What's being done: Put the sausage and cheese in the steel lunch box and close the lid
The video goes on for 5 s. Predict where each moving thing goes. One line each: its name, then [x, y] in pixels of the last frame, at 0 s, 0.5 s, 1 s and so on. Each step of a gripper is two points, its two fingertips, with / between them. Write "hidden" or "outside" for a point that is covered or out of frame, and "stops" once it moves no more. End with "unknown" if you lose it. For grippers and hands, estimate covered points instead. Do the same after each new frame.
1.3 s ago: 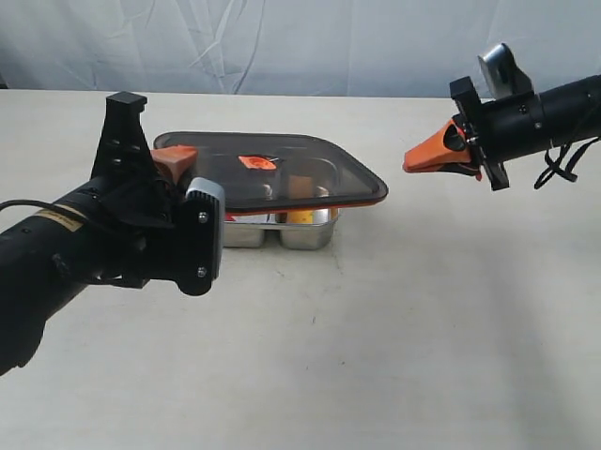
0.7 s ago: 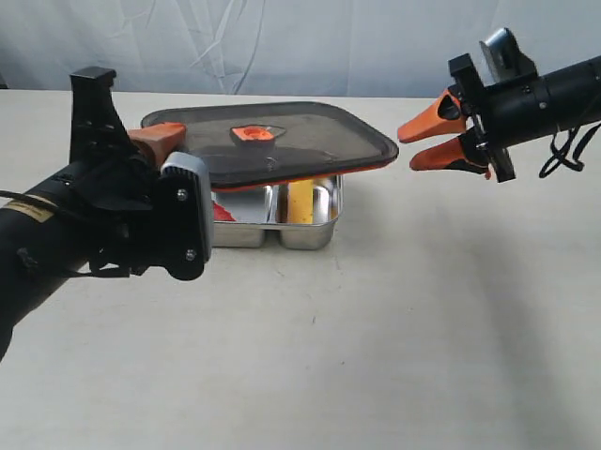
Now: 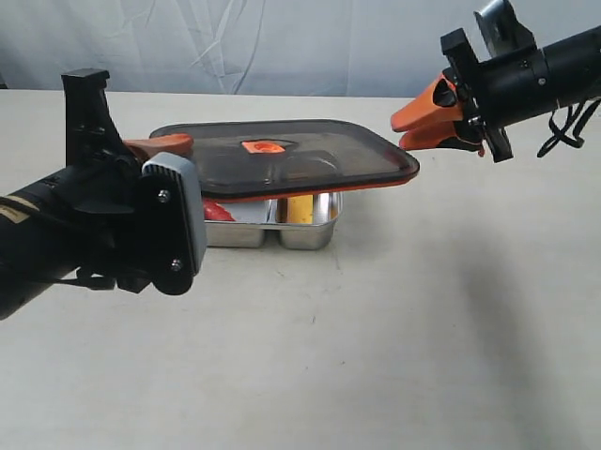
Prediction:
dark transparent lid with orange valve: [274, 157] [274, 156] [273, 154] [273, 154] [276, 165] [275, 174] [259, 176] [259, 149] [263, 115] [262, 151] [250, 163]
robot's left gripper: [186, 137]/[189, 156] [180, 136]/[184, 155] [173, 130]/[179, 149] [186, 144]/[192, 164] [191, 150]/[196, 169] [195, 164]/[200, 183] [151, 150]/[176, 191] [120, 174]/[164, 219] [115, 192]/[158, 230] [48, 191]/[94, 209] [18, 208]/[66, 217]
robot's right gripper: [390, 120]/[403, 140] [419, 100]/[423, 100] [411, 261]/[417, 240] [403, 219]/[417, 176] [392, 217]/[412, 152] [336, 190]/[341, 163] [284, 186]/[286, 169] [286, 144]/[287, 127] [296, 123]/[299, 107] [285, 156]/[286, 143] [294, 176]/[295, 163]

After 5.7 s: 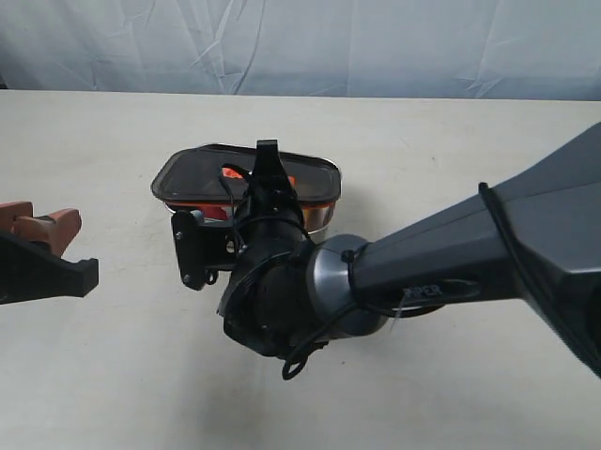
dark transparent lid with orange valve: [245, 177] [245, 177] [244, 179] [243, 185] [248, 194] [251, 199] stops
steel lunch box: [253, 196] [253, 196] [253, 196] [253, 197] [256, 202] [260, 206] stops
robot's right gripper: [270, 203]/[269, 191] [263, 208]/[264, 196] [263, 210]/[263, 198] [260, 229]/[262, 189] [275, 242]/[282, 200] [275, 248]/[280, 205] [286, 244]/[291, 200] [294, 238]/[300, 195] [289, 248]/[296, 195] [294, 250]/[302, 197] [296, 254]/[306, 201]

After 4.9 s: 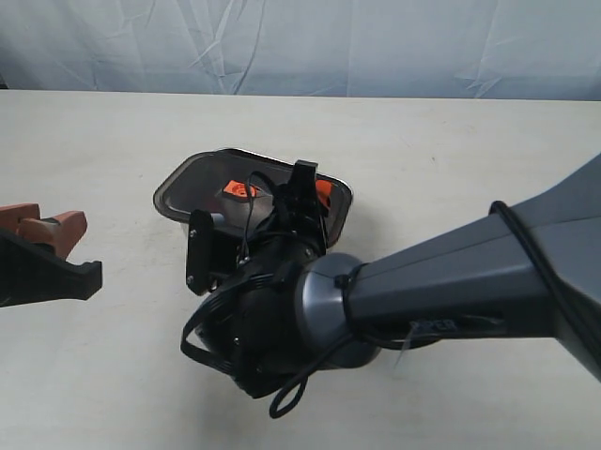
dark transparent lid with orange valve: [252, 199] [252, 199] [239, 212] [239, 217] [266, 206] [263, 203] [259, 208] [266, 208] stops
steel lunch box: [260, 206] [260, 206] [257, 198] [257, 202] [274, 214] stops
robot's left gripper: [34, 213]/[80, 222] [34, 213]/[80, 222] [34, 213]/[80, 222] [35, 213]/[80, 222] [36, 214]/[82, 223] [36, 214]/[82, 223] [36, 214]/[82, 223] [36, 214]/[82, 223] [36, 214]/[82, 223] [14, 206]/[62, 216] outside/[17, 202]
robot's right gripper: [299, 252]/[308, 199] [297, 256]/[311, 180] [279, 290]/[289, 210] [292, 283]/[299, 203] [303, 260]/[307, 181] [283, 254]/[300, 178] [275, 275]/[294, 199] [296, 268]/[320, 195] [297, 287]/[319, 213] [250, 305]/[277, 226] [201, 353]/[207, 317]

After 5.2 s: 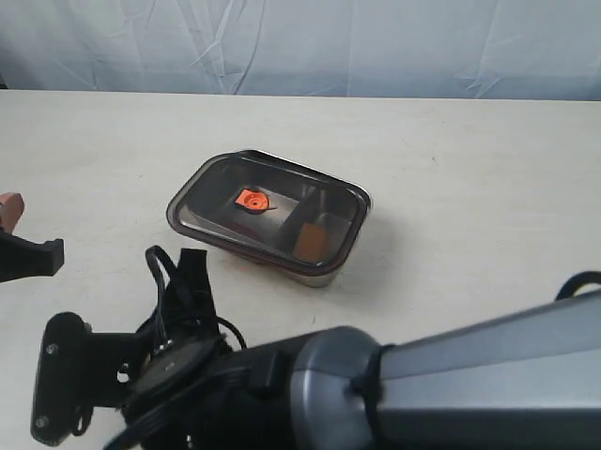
dark transparent lid with orange valve: [268, 211] [268, 211] [268, 211] [268, 211] [274, 207] [276, 206] [280, 200] stops
robot's left gripper: outside/[16, 202] outside/[7, 201] outside outside outside outside outside outside outside [36, 146]/[38, 146] [158, 119]/[158, 120]
robot's right gripper: [177, 336]/[177, 335] [160, 257]/[160, 257] [173, 285]/[173, 285] [203, 261]/[203, 261] [220, 256]/[220, 256] [229, 261]/[229, 261] [240, 256]/[240, 256] [247, 269]/[247, 269] [235, 307]/[235, 307] [263, 260]/[263, 260] [313, 184]/[313, 184]

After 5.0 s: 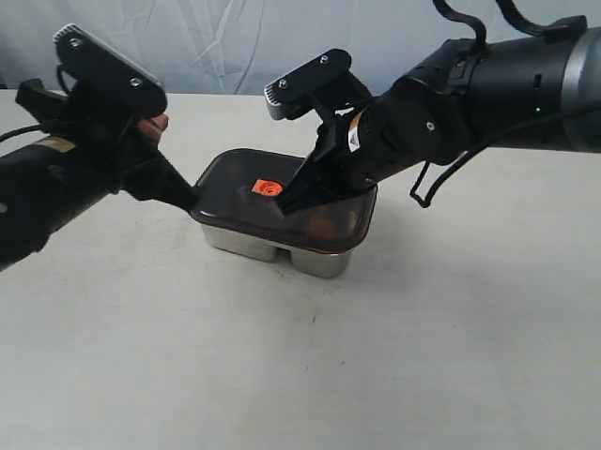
robot's left gripper: [161, 119]/[162, 119] [234, 175]/[234, 175] [238, 194]/[238, 194] [240, 201]/[241, 201] [240, 173]/[240, 173] [239, 118]/[239, 119] [185, 108]/[185, 108] [129, 140]/[130, 140] [182, 161]/[182, 162] [229, 191]/[229, 191] [230, 200]/[230, 200]
robot's right gripper: [312, 184]/[312, 184] [311, 214]/[311, 214] [311, 214]/[311, 214] [311, 217]/[311, 217] [327, 193]/[327, 193] [368, 139]/[368, 139] [476, 213]/[476, 213] [388, 214]/[388, 214] [336, 223]/[336, 223] [332, 236]/[332, 236] [332, 236]/[332, 236]

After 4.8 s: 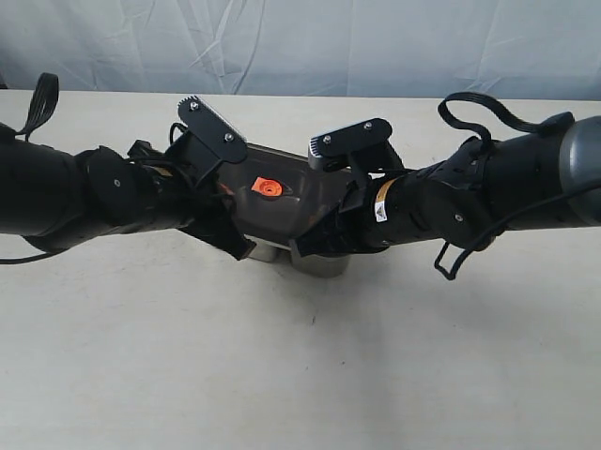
robot's left gripper: [230, 199]/[230, 199] [231, 207]/[231, 208] [231, 210]/[231, 211] [228, 191]/[228, 191] [221, 105]/[221, 105] [66, 166]/[67, 166] [79, 242]/[80, 242] outside outside outside outside
robot's right gripper: [332, 237]/[332, 237] [336, 231]/[336, 231] [337, 231]/[337, 231] [329, 202]/[329, 202] [343, 148]/[343, 148] [455, 263]/[455, 263] [470, 265]/[470, 265] [470, 265]/[470, 265] [469, 264]/[469, 264] [469, 264]/[469, 264] [548, 223]/[548, 223]

